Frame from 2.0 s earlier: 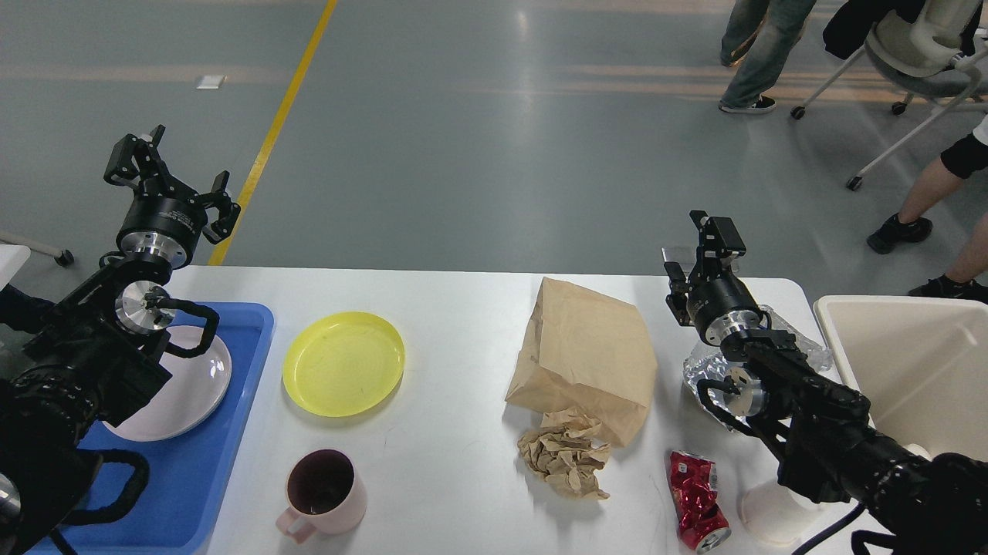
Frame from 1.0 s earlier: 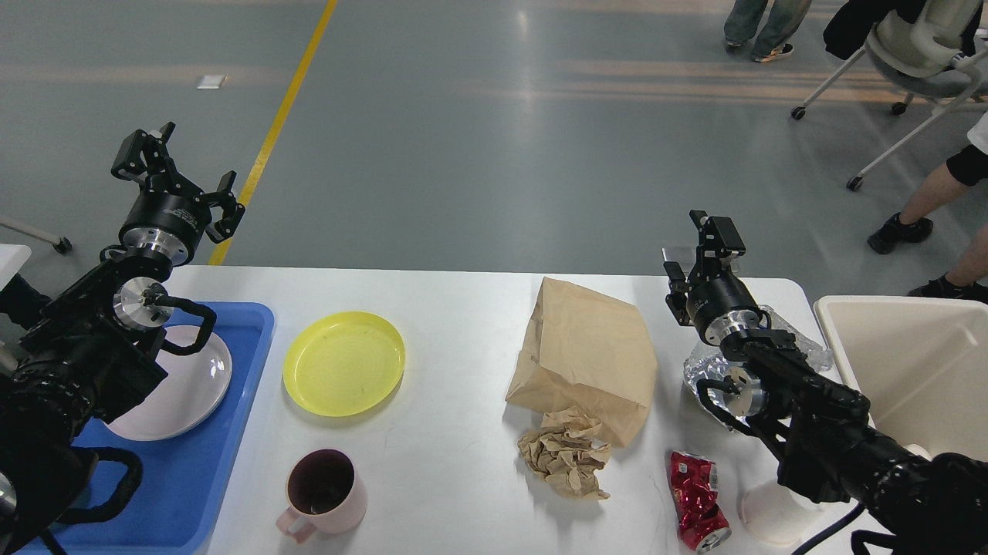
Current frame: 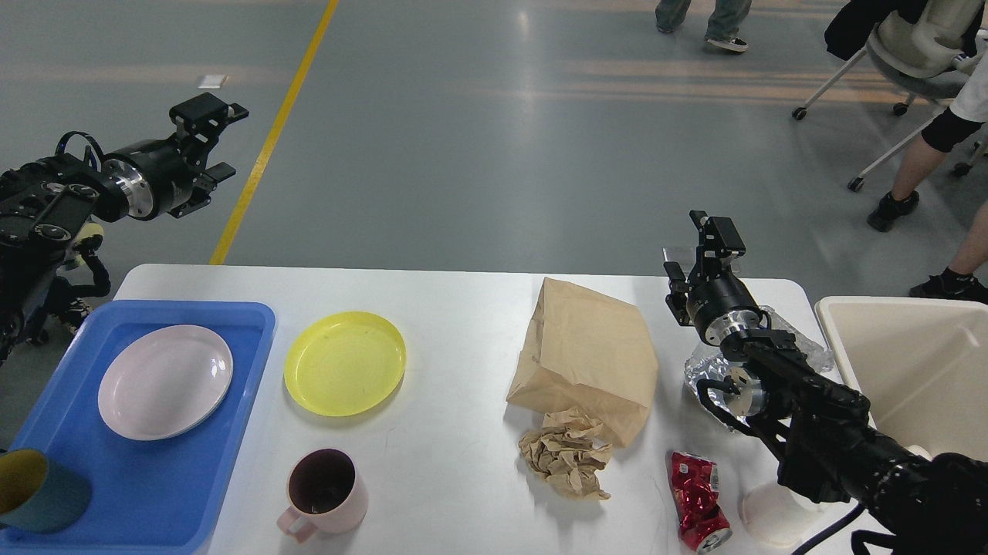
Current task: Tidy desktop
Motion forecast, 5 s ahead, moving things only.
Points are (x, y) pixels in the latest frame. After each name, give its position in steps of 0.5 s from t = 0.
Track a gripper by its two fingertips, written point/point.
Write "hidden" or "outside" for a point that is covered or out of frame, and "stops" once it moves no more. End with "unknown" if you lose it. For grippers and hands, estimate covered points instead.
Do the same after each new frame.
pink mug: (323, 495) (323, 495) (323, 495) (323, 495) (323, 495) (323, 495) (323, 495) (323, 495) (332, 483) (302, 427) (187, 413)
robot's left gripper: (250, 130)/(228, 178) (273, 250)/(221, 276) (244, 286)/(182, 298) (243, 306)/(176, 312) (308, 352)/(244, 351) (311, 419)/(245, 413) (321, 466)/(258, 457) (301, 477)/(292, 476) (301, 470)/(301, 470) (282, 415)/(282, 415) (139, 410)/(139, 410)

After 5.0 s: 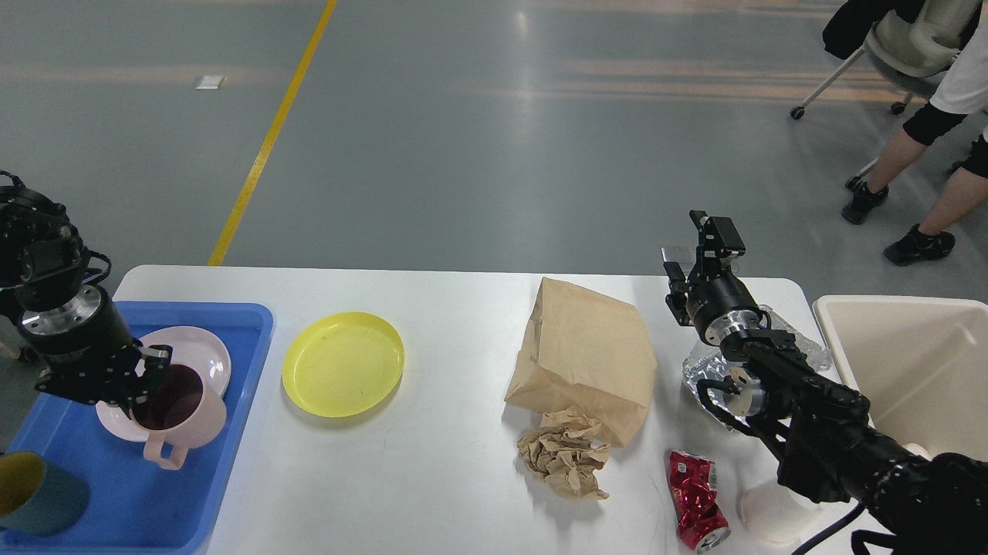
pink mug: (179, 413) (152, 478) (149, 486) stops
robot's left gripper: (134, 415)/(134, 415) (108, 481)/(108, 481) (115, 478)/(104, 481) (133, 472)/(83, 483) (124, 402)/(45, 413) (197, 322)/(123, 320) (276, 332)/(212, 326) (361, 370)/(307, 370) (333, 368)/(279, 372) (328, 378)/(274, 385) (316, 378)/(262, 390)

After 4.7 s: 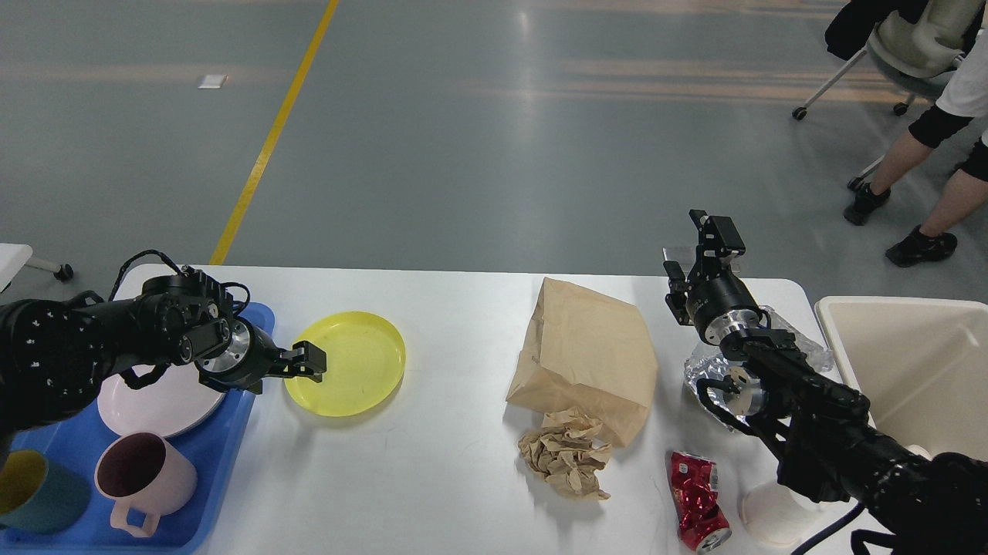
yellow plate: (344, 364) (344, 364) (344, 364) (344, 364) (344, 364) (343, 366) (347, 383) (351, 415) (352, 409) (317, 359) (215, 331)
robot's left gripper: (315, 374)/(261, 384) (319, 380)/(266, 392) (320, 381)/(269, 393) (315, 385)/(275, 395) (308, 393)/(273, 402) (306, 400)/(277, 407) (300, 414)/(285, 418) (289, 432)/(289, 432) (283, 410)/(283, 410) (252, 350)/(252, 350) (108, 326)/(108, 326)

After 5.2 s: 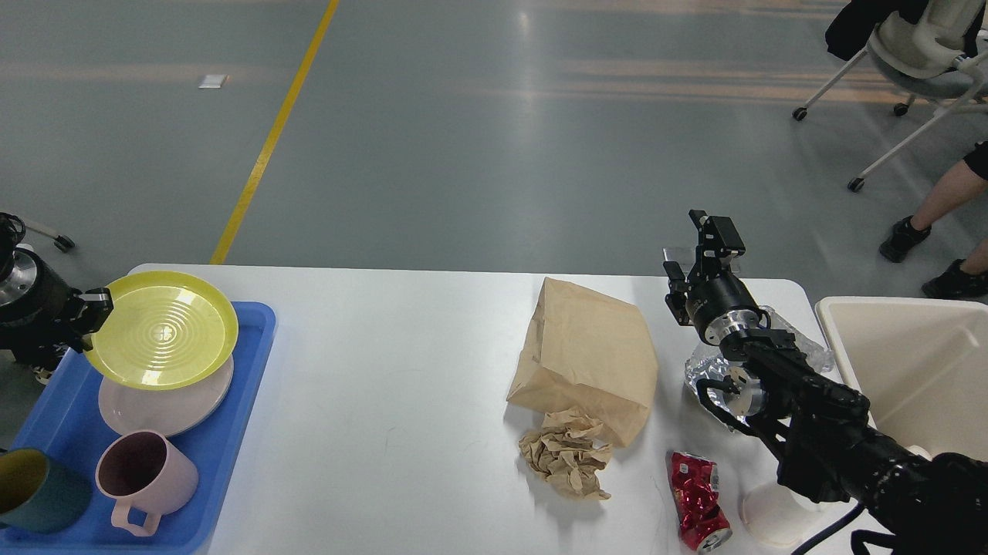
yellow plate: (161, 330) (128, 345) (147, 356) (163, 379) stops
robot's left gripper: (77, 345)/(77, 345) (47, 358)/(47, 358) (67, 367)/(67, 367) (86, 350)/(42, 363) (115, 235)/(54, 267) (157, 175)/(144, 231) (167, 183)/(188, 240) (134, 146)/(185, 195) (152, 138)/(202, 187) (178, 163)/(225, 210) (195, 184)/(239, 230)

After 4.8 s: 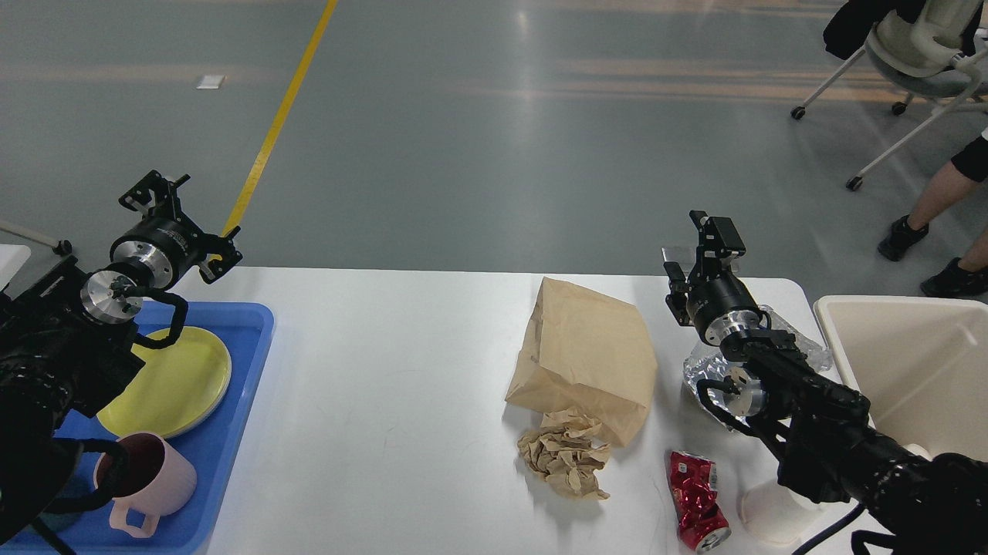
robot's left gripper: (190, 182)/(235, 228) (215, 188)/(257, 235) (239, 218)/(282, 260) (196, 199)/(252, 232) (138, 190)/(206, 211) stops
robot's right gripper: (692, 209)/(669, 256) (692, 209)/(669, 256) (692, 208)/(669, 255) (692, 209)/(669, 256) (692, 209)/(669, 256) (692, 209)/(669, 256) (692, 209)/(669, 256) (692, 209)/(669, 256) (699, 196)/(676, 244) (740, 147)/(714, 197) (743, 138)/(716, 188)

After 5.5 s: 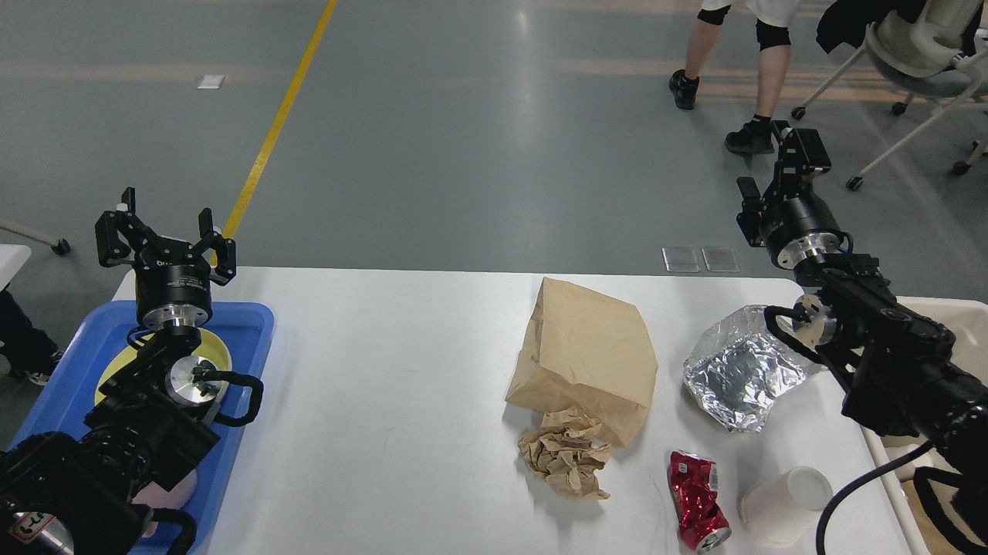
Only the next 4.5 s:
crumpled aluminium foil: (753, 368) (753, 368) (753, 368) (753, 368) (753, 368) (753, 368) (763, 375) (849, 282) (919, 273) (970, 384)
robot's right gripper: (763, 114)/(734, 167) (665, 181)/(703, 216) (694, 262)/(761, 261) (706, 337)/(771, 335) (668, 363)/(728, 364) (681, 371)/(711, 372) (699, 380)/(699, 380) (776, 272)/(776, 272) (867, 195)/(867, 195) (932, 365)/(986, 376)

